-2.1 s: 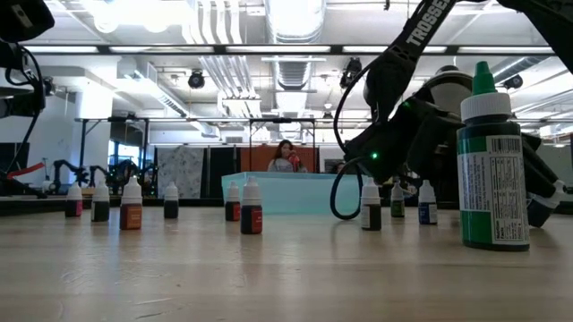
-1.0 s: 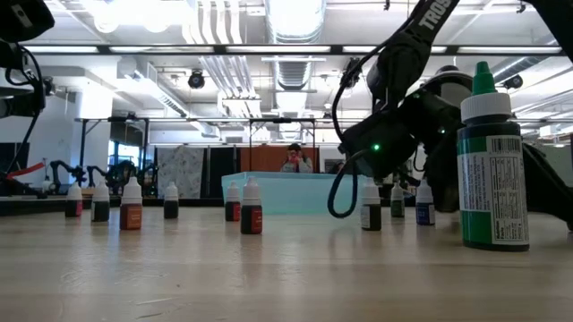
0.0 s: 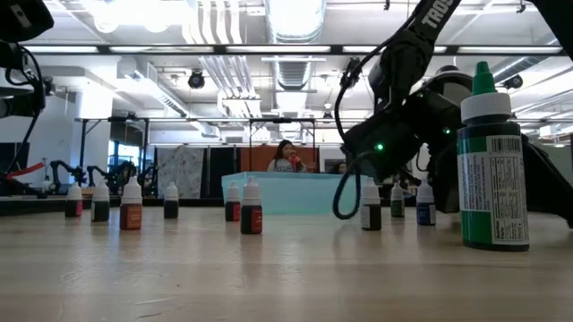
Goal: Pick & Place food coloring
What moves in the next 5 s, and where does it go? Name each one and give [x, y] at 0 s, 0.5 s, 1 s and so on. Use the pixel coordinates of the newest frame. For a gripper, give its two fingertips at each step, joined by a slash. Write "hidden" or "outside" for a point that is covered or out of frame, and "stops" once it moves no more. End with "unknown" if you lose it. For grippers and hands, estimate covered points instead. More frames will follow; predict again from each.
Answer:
small dark blue food coloring bottle: hidden hidden [314, 78] [255, 77] [240, 68] [228, 51] [229, 57] [235, 63] [236, 66] stops
robot's left gripper: outside outside outside outside outside outside [186, 45]/[189, 36] [223, 59]/[226, 50] [229, 67]/[233, 59] [231, 72]/[236, 65] [232, 69]/[235, 65]
robot's right gripper: outside [475, 168]/[481, 170] [301, 62]/[309, 70] [275, 76]/[279, 83] [245, 67]/[245, 75] [238, 55]/[237, 63] [234, 57]/[233, 64] [241, 62]/[240, 69] [240, 63]/[239, 69] [242, 67]/[241, 74] [242, 68]/[242, 75]

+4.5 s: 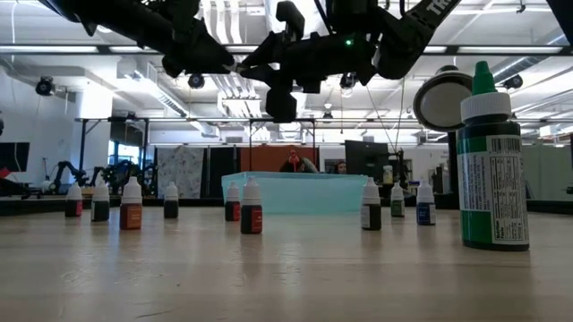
small dark blue food coloring bottle: [236, 67] [236, 68] [236, 69] [237, 72] [235, 77] [246, 100] [282, 143] [305, 160] hidden hidden hidden
robot's left gripper: [231, 72]/[236, 65] [232, 69]/[235, 65] [232, 72]/[234, 71] [233, 72]/[234, 71] [231, 73]/[232, 72] [236, 109]/[236, 108] [289, 131]/[289, 131] [306, 160]/[306, 160] [299, 181]/[300, 181] [296, 186]/[297, 186] [296, 186]/[298, 186]
robot's right gripper: [242, 67]/[241, 74] [242, 68]/[242, 75] [243, 69]/[242, 75] [241, 67]/[240, 74] [238, 97]/[241, 116] [265, 79]/[279, 103] [330, 43]/[347, 65] [332, 44]/[349, 65] [334, 46]/[351, 67] [334, 47]/[352, 68] [336, 51]/[355, 71]

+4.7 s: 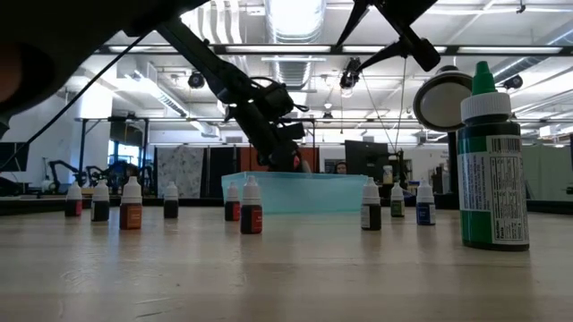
small green food coloring bottle: [397, 199] [397, 199] [397, 199] [397, 199] [397, 199] [395, 199] [396, 199] [365, 162] [343, 150] hidden hidden
robot's left gripper: [296, 186]/[298, 186] [292, 169]/[294, 168] [260, 70]/[261, 65] [211, 52]/[212, 44] [208, 56]/[209, 48] [208, 57]/[209, 49] [208, 57]/[209, 49] [208, 57]/[209, 49] [207, 57]/[209, 49] [204, 61]/[206, 53] [204, 62]/[205, 55]
robot's right gripper: [336, 50]/[354, 70] [338, 54]/[357, 74] [379, 148]/[406, 157] [385, 185]/[409, 187] [388, 193]/[408, 194] [388, 194]/[398, 195] [393, 197]/[400, 198] [367, 168]/[371, 168] [339, 148]/[343, 148] [327, 184]/[331, 183] [328, 194]/[333, 194]

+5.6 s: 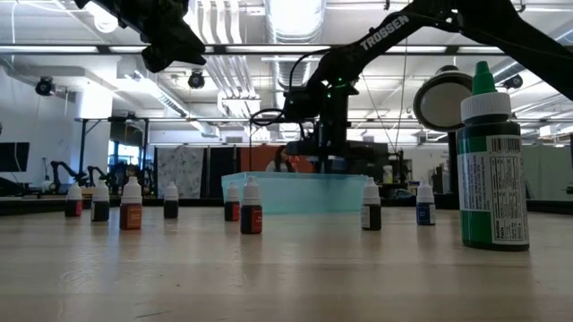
robot's left gripper: [204, 62]/[205, 55] [204, 63]/[205, 55] [203, 67]/[205, 62] [203, 68]/[205, 62] [203, 68]/[205, 62] [203, 68]/[205, 62] [203, 68]/[205, 61] [203, 61]/[206, 51] [103, 113]/[105, 108] [65, 160]/[68, 159] [77, 168]/[81, 168]
robot's right gripper: [325, 194]/[334, 194] [317, 166]/[331, 167] [306, 107]/[320, 110] [305, 105]/[318, 108] [302, 101]/[316, 105] [296, 96]/[310, 100] [293, 86]/[307, 91] [293, 82]/[307, 87] [291, 81]/[306, 87] [285, 79]/[300, 86] [286, 81]/[302, 87]

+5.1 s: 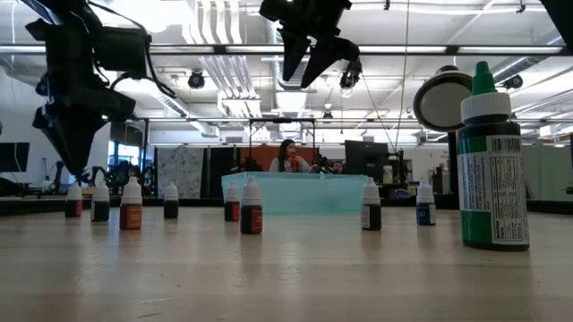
small pink food coloring bottle: [73, 200] [73, 200] [73, 200] [73, 200] [73, 200] [73, 200] [83, 195] [170, 144] [229, 150] hidden hidden
robot's left gripper: [76, 171]/[80, 170] [71, 172]/[82, 172] [56, 188]/[67, 187] [69, 191]/[80, 189] [72, 195]/[78, 195] [72, 197]/[77, 197] [76, 197]/[79, 197] [170, 141]/[171, 140] [233, 143]/[235, 143] [239, 181]/[240, 181] [239, 191]/[240, 191]
robot's right gripper: [286, 81]/[302, 87] [288, 83]/[303, 87] [292, 91]/[307, 95] [294, 95]/[309, 99] [295, 96]/[310, 99] [295, 96]/[310, 99] [295, 96]/[310, 99] [313, 81]/[329, 84] [347, 64]/[365, 65] [356, 62]/[374, 63] [356, 63]/[374, 64]

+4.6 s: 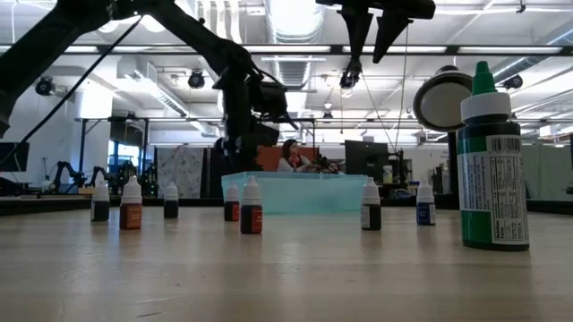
robot's left gripper: [240, 186]/[241, 186] [242, 191]/[243, 191] [242, 190]/[244, 191] [244, 181]/[247, 182] [248, 131]/[251, 131] [244, 100]/[247, 99] stops
robot's right gripper: [356, 62]/[374, 63] [357, 63]/[375, 64] [357, 64]/[374, 65] [356, 64]/[374, 65] [362, 65]/[379, 66] [362, 66]/[379, 66] [363, 64]/[380, 65] [365, 63]/[385, 67] [412, 85]/[438, 87] [411, 104]/[441, 108] [419, 162]/[450, 163]

